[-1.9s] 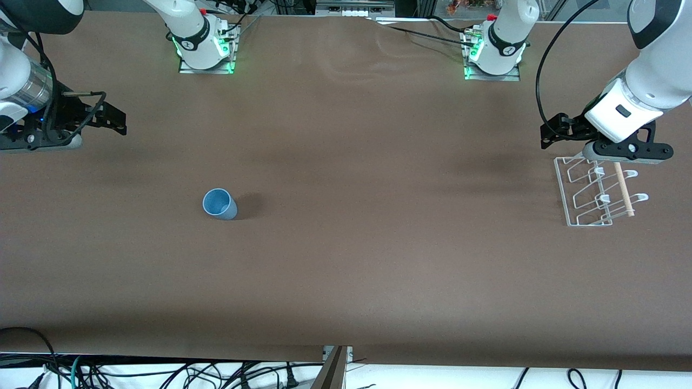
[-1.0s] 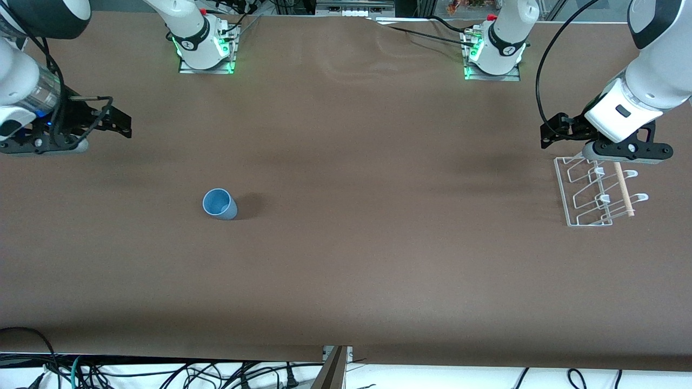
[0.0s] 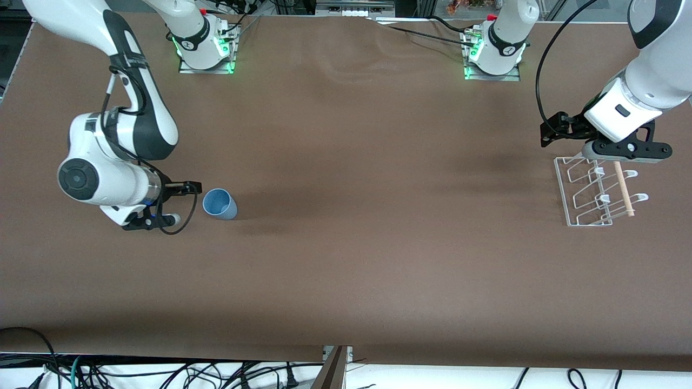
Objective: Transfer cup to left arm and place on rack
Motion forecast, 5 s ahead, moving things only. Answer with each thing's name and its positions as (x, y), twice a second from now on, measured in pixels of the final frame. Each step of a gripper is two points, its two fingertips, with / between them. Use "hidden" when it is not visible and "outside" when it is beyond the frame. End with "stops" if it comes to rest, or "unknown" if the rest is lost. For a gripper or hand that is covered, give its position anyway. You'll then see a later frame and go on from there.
blue cup: (220, 204) (220, 204) (220, 204) (222, 206) (232, 207) (271, 200) (317, 197) (372, 182) (397, 185) (403, 183) (405, 182)
robot's left gripper: (543, 143)/(583, 146) (543, 143)/(583, 146) (543, 143)/(583, 146) (542, 139)/(582, 142) (530, 139)/(568, 143) (497, 138)/(526, 153) (474, 142)/(490, 169) (447, 162)/(451, 197) (423, 157)/(424, 194) (409, 167)/(410, 204) (399, 171)/(399, 199)
robot's right gripper: (166, 193)/(197, 190) (183, 197)/(213, 194) (190, 203)/(217, 201) (211, 205)/(216, 205) (217, 204)/(219, 204) (262, 196)/(264, 196) (313, 188)/(314, 189) (368, 176)/(369, 176) (392, 177)/(393, 178) (400, 176)/(401, 177) (401, 176)/(402, 177)

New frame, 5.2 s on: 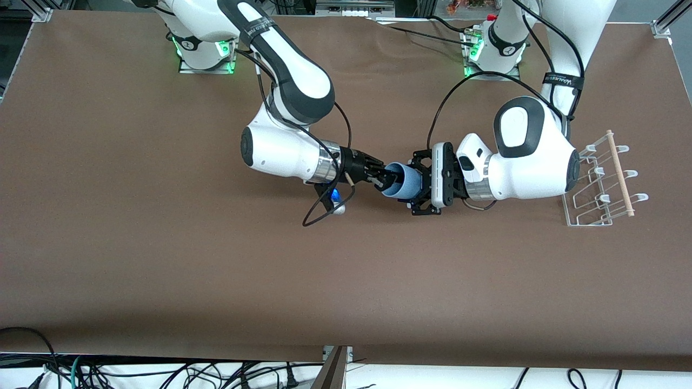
blue cup: (405, 182) (412, 182) (453, 181) hidden hidden hidden hidden (608, 134) (595, 146) (580, 159) hidden
robot's left gripper: (399, 170)/(399, 199) (408, 171)/(408, 200) (454, 167)/(453, 195) (521, 168)/(527, 195) (567, 152)/(580, 178) (596, 134)/(614, 157) (597, 127)/(612, 146) (604, 128)/(619, 147) (601, 129)/(616, 148) (598, 128)/(618, 150) (578, 144)/(607, 161)
robot's right gripper: (401, 176)/(402, 178) (371, 181)/(384, 198) (257, 200)/(275, 223) (176, 205)/(195, 226) (122, 187)/(147, 204) (102, 153)/(139, 162) (59, 155)/(100, 160) (68, 155)/(109, 157) (67, 150)/(108, 151) (67, 139)/(109, 139) (69, 138)/(111, 137)

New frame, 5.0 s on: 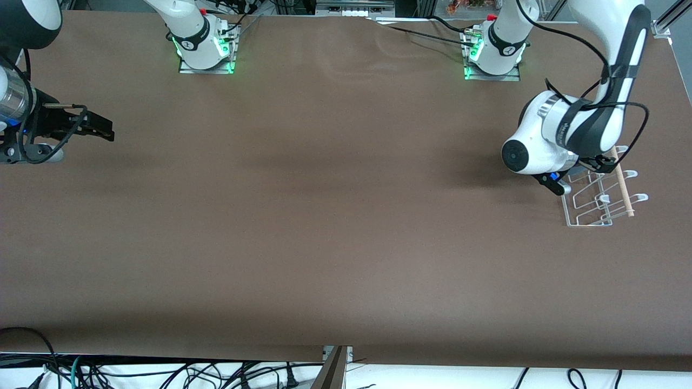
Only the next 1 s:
robot's left gripper: (581, 143)/(609, 160) (532, 159)/(568, 170) (523, 164)/(562, 174)

